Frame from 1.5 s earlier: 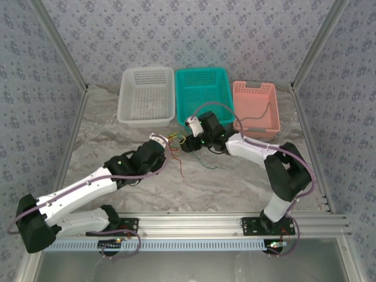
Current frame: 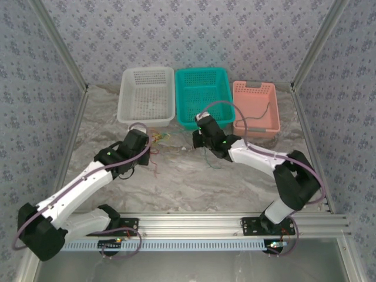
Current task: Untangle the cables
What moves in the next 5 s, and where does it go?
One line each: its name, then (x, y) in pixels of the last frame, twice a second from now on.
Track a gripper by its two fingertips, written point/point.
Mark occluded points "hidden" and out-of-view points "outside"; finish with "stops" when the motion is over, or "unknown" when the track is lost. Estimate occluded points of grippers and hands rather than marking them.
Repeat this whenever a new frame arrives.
long green cable: (194, 143) (198, 145) (203, 146) (207, 147) (213, 147) (226, 140) (241, 129) (231, 130) (220, 130) (219, 131) (215, 138)
long red cable: (154, 154) (163, 158) (173, 162) (178, 165) (188, 162) (186, 160) (174, 161) (172, 160) stops
short red cable: (152, 140) (161, 145) (170, 150) (176, 153) (184, 153) (178, 154) (163, 156) stops
long yellow cable: (157, 139) (166, 143) (175, 147) (182, 152) (187, 151) (180, 152) (164, 155) (161, 156) stops
short yellow-green cable: (162, 137) (171, 140) (181, 144) (188, 148) (192, 148) (183, 150) (167, 154) (163, 154) stops
robot's left gripper: (141, 151)/(141, 151) (135, 156)/(144, 157) (154, 155)/(166, 154) (168, 146)/(180, 149) (183, 155)/(183, 155) (181, 156)/(181, 156) (158, 157)/(163, 157) (163, 132)/(176, 128) (178, 133)/(188, 124) (180, 128)/(180, 128) (160, 131)/(160, 131)
robot's right gripper: (197, 133)/(198, 133) (207, 128)/(207, 128) (209, 133)/(209, 133) (210, 136)/(210, 136) (213, 136)/(213, 136) (229, 128)/(229, 128) (240, 115)/(241, 115) (227, 115)/(228, 115) (216, 118)/(216, 118) (213, 119)/(214, 119) (211, 129)/(211, 128)

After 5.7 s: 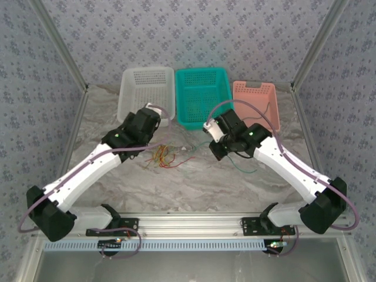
long green cable: (218, 153) (205, 145) (196, 147) (191, 147) (188, 145) (197, 140) (251, 121) (262, 110) (258, 110) stops
robot's left gripper: (134, 118)/(146, 124) (143, 139)/(151, 132) (172, 151)/(171, 135) (162, 137)/(156, 121) (151, 117)/(151, 116) (148, 114)/(148, 113) (155, 136)/(162, 125) (148, 147)/(157, 140) (148, 152)/(158, 145) (149, 155)/(159, 149) (149, 154)/(160, 149)
robot's right gripper: (213, 148)/(213, 147) (214, 136)/(215, 136) (205, 132)/(205, 132) (194, 144)/(195, 144) (195, 147)/(196, 147) (201, 144)/(201, 144) (262, 117)/(262, 117) (271, 100)/(271, 100) (264, 101)/(269, 105) (266, 97)/(276, 103) (253, 135)/(261, 137)

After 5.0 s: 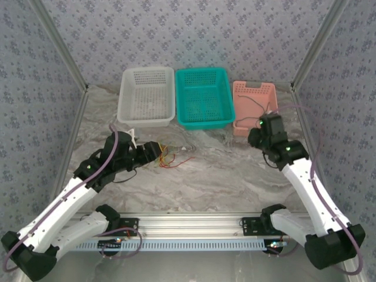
long red cable: (172, 160) (172, 160) (172, 160) (172, 162) (194, 149) (205, 152) (209, 152) (210, 158) (210, 164) (210, 169) (210, 170)
short red cable: (160, 155) (160, 155) (160, 155) (160, 155) (162, 149) (166, 147) (168, 147) (171, 153) (173, 158) (175, 162) (174, 162)
long yellow cable: (161, 156) (161, 156) (161, 156) (162, 156) (166, 146) (170, 147) (171, 147) (176, 152) (181, 157) (185, 160) (186, 160)
short yellow-green cable: (163, 154) (163, 154) (163, 154) (165, 154) (173, 146) (183, 151) (185, 152) (189, 153) (192, 155) (195, 156) (196, 157)
robot's left gripper: (149, 154)/(160, 148) (143, 167)/(154, 162) (145, 162)/(157, 155) (154, 159)/(157, 158) (150, 151)/(150, 151) (153, 152)/(153, 152) (156, 151)/(156, 151) (146, 160)/(155, 155) (166, 149)/(178, 147) (177, 159)/(187, 158) (177, 164)/(182, 164)
robot's right gripper: (254, 134)/(261, 137) (197, 163)/(210, 163) (184, 160)/(195, 164) (190, 158)/(190, 159) (220, 143)/(221, 143) (240, 145)/(241, 145) (247, 144)/(247, 144) (231, 150)/(231, 150) (230, 151)/(231, 151) (234, 163)/(243, 165) (214, 163)/(224, 166)

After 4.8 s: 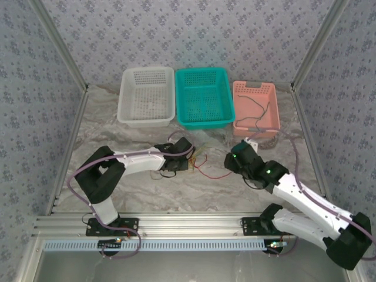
long red cable: (210, 170) (210, 170) (210, 169) (213, 159) (236, 150) (230, 143) (214, 121) (211, 128) (214, 129) (219, 130) (215, 119)
short red cable: (174, 162) (174, 162) (174, 161) (170, 157) (163, 151) (163, 150) (163, 150) (163, 150) hidden hidden hidden
long yellow cable: (186, 160) (186, 160) (186, 160) (182, 158) (176, 156) (168, 159) stops
short yellow-green cable: (196, 156) (195, 157) (195, 158) (194, 159) (188, 158) (186, 168) stops
robot's left gripper: (177, 164)/(183, 164) (178, 164)/(181, 164) (178, 164)/(179, 164) (175, 160)/(175, 160) (166, 154)/(166, 154) (155, 146)/(165, 143) (180, 130)/(194, 132) (193, 127)/(206, 132) (205, 134)/(205, 134) (217, 141)/(217, 141) (213, 135)/(213, 135)
robot's right gripper: (229, 159)/(240, 162) (202, 164)/(210, 167) (199, 162)/(202, 164) (215, 153)/(215, 153) (255, 146)/(255, 146) (252, 137)/(253, 137) (240, 113)/(240, 113) (231, 117)/(231, 117) (244, 102)/(245, 103) (245, 91)/(245, 91) (255, 80)/(267, 88)

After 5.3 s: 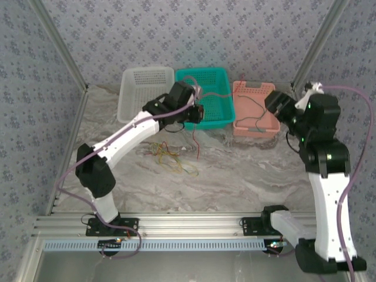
long red cable: (210, 107) (209, 79) (204, 96) (205, 103) stops
short red cable: (163, 150) (163, 150) (163, 150) (163, 150) (163, 150) (163, 150) (163, 151) (163, 151) (165, 147) (158, 125) (167, 120)
short yellow-green cable: (186, 168) (186, 168) (186, 168) (186, 168) (186, 168) (186, 168) (186, 168) (186, 168) (200, 161) (224, 143) (224, 148)
robot's left gripper: (201, 114)/(201, 114) (203, 85)/(203, 85) (197, 97)/(197, 97) (189, 99)/(201, 97) (156, 119)/(168, 115) (150, 146)/(159, 144) (160, 141)/(170, 142) (159, 147)/(166, 148) (162, 149)/(162, 149) (147, 116)/(147, 116) (159, 117)/(159, 117)
robot's right gripper: (271, 95)/(283, 103) (254, 103)/(266, 108) (249, 106)/(262, 109) (242, 109)/(255, 112) (220, 137)/(232, 138) (193, 166)/(204, 164) (182, 165)/(194, 163) (185, 165)/(189, 164) (193, 161)/(194, 161) (231, 140)/(231, 140) (223, 148)/(223, 148)

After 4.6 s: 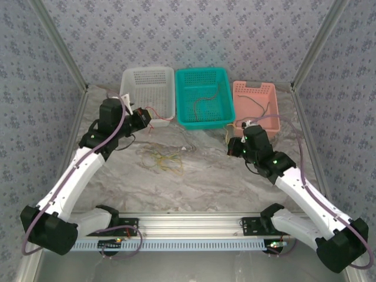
short red cable: (156, 118) (170, 121) (182, 123) (189, 127) (199, 138) (210, 150) (214, 149) (215, 137) (221, 138) (228, 135) (222, 118)
short yellow-green cable: (230, 138) (222, 150) (207, 160) stops
robot's left gripper: (149, 114)/(149, 114) (164, 118)/(164, 118) (175, 120)/(175, 120) (183, 121)/(183, 121) (189, 133)/(189, 133) (211, 159)/(211, 159) (206, 145)/(206, 145) (208, 136)/(208, 136) (217, 143)/(217, 143) (229, 145)/(229, 145) (213, 126)/(213, 126)
robot's right gripper: (230, 142)/(231, 142) (222, 153)/(222, 153) (210, 148)/(221, 150) (197, 135)/(207, 140) (216, 121)/(216, 121) (232, 88)/(232, 88) (231, 134)/(239, 143) (224, 139)/(228, 150) (235, 125)/(235, 126) (235, 108)/(235, 108) (247, 91)/(255, 102)

